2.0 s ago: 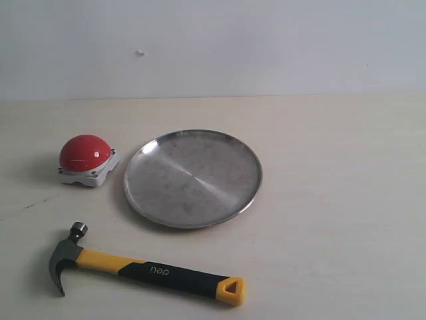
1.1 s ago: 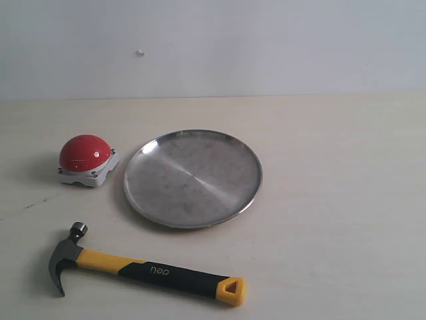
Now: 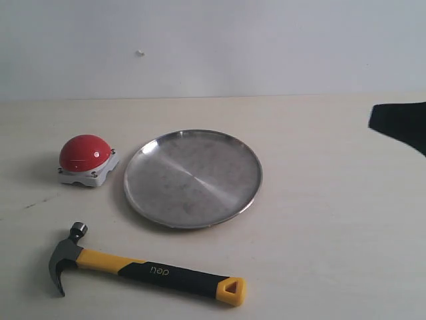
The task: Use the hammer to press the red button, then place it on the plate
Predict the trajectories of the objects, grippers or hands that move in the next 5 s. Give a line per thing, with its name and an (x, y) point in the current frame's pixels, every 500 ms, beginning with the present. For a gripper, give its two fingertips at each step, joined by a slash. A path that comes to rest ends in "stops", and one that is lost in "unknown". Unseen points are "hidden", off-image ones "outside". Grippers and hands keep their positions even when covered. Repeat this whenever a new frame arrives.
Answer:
yellow and black claw hammer: (141, 270) (141, 270) (141, 270) (141, 270) (141, 270) (141, 270) (141, 270) (141, 270) (141, 269) (137, 244) (113, 180)
robot's right gripper: (370, 117)/(370, 117) (273, 150)/(273, 150) (209, 177)/(209, 177) outside (266, 285)/(266, 284) (82, 252)/(100, 226) (93, 283)/(116, 241) (105, 282)/(124, 241) (104, 277)/(118, 247) (104, 263)/(112, 244) (49, 158)/(64, 138)

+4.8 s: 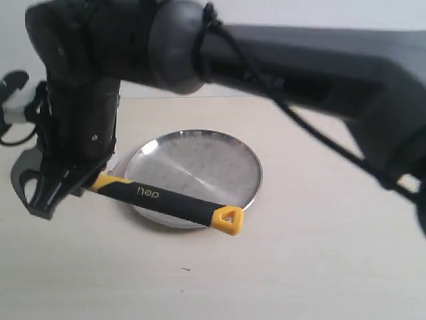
yellow and black claw hammer: (121, 190) (100, 165) (169, 144) (226, 130) (231, 140) (228, 141) (229, 127) (216, 122) (198, 130) (196, 131) (194, 132)
robot's right gripper: (77, 194)/(88, 174) (52, 153)/(70, 134) (149, 122)/(162, 110) (210, 108)/(224, 103) (208, 109)/(222, 104) (202, 106)/(215, 102) (251, 92)/(268, 86) (196, 62)/(209, 66) (190, 77)/(201, 82) (187, 81)/(199, 84) (185, 83)/(197, 86)

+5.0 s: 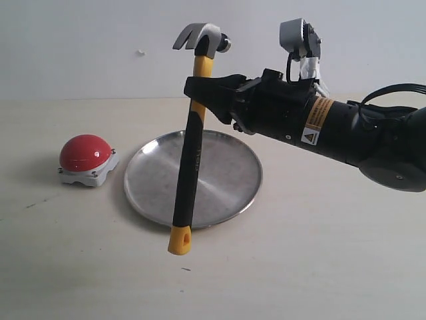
yellow and black claw hammer: (194, 132) (194, 132) (194, 132) (194, 131) (195, 130) (195, 129) (193, 125) (161, 91) (109, 107) (54, 139) (8, 168)
robot's left gripper: outside outside (62, 135)/(63, 135) (145, 137)/(162, 145) (163, 143)/(204, 164) (189, 154)/(228, 171) (202, 157)/(216, 163) (166, 109)/(182, 114) (63, 60)/(83, 63) (3, 149)/(25, 150) (2, 190)/(23, 189)
robot's right gripper: (185, 83)/(197, 86) (185, 83)/(197, 86) (185, 83)/(197, 86) (186, 82)/(197, 85) (186, 81)/(198, 85) (187, 79)/(199, 82) (188, 77)/(200, 81) (182, 64)/(209, 76) (178, 65)/(204, 78) (180, 75)/(206, 83) (187, 90)/(214, 94)

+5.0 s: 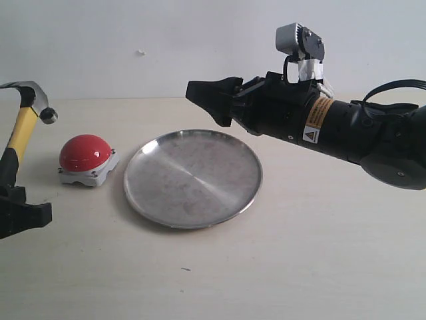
yellow and black claw hammer: (8, 168) (28, 173) (32, 177) (48, 177) (56, 176) (39, 175) (31, 140) (21, 154) (34, 168) (33, 142) (64, 125)
robot's left gripper: (2, 190)/(23, 189) (23, 182)/(43, 182) (28, 185)/(48, 186) (33, 185)/(53, 187) (60, 188)/(77, 189) (45, 188)/(62, 188) (36, 150)/(55, 150) (19, 145)/(38, 146) (47, 192)/(64, 194) (31, 148)/(50, 148) (72, 137)/(88, 138)

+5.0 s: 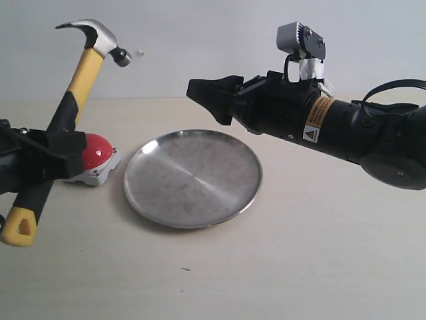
yellow and black claw hammer: (64, 125) (127, 139) (151, 137) (156, 143) (162, 149) (167, 155) (176, 157) (185, 160) (188, 163) (188, 167) (186, 173)
robot's left gripper: (72, 137)/(88, 138) (137, 154)/(149, 155) (160, 150)/(171, 149) (172, 142)/(183, 139) (159, 143)/(171, 138) (174, 165)/(185, 160) (180, 166)/(191, 161) (195, 163)/(205, 158) (197, 173)/(207, 168) (197, 174)/(208, 169) (190, 178)/(205, 172)

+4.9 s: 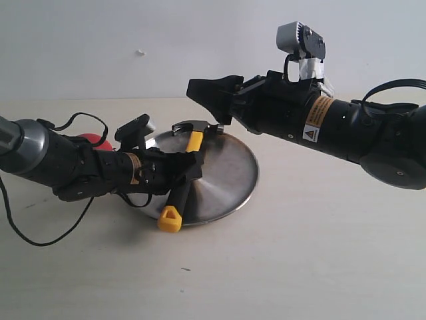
yellow and black claw hammer: (186, 171) (186, 178) stops
robot's left gripper: (190, 178)/(205, 172) (187, 179)/(209, 170) (183, 164)/(209, 153) (146, 126)/(146, 126) (43, 137)/(44, 137) outside outside outside outside outside outside

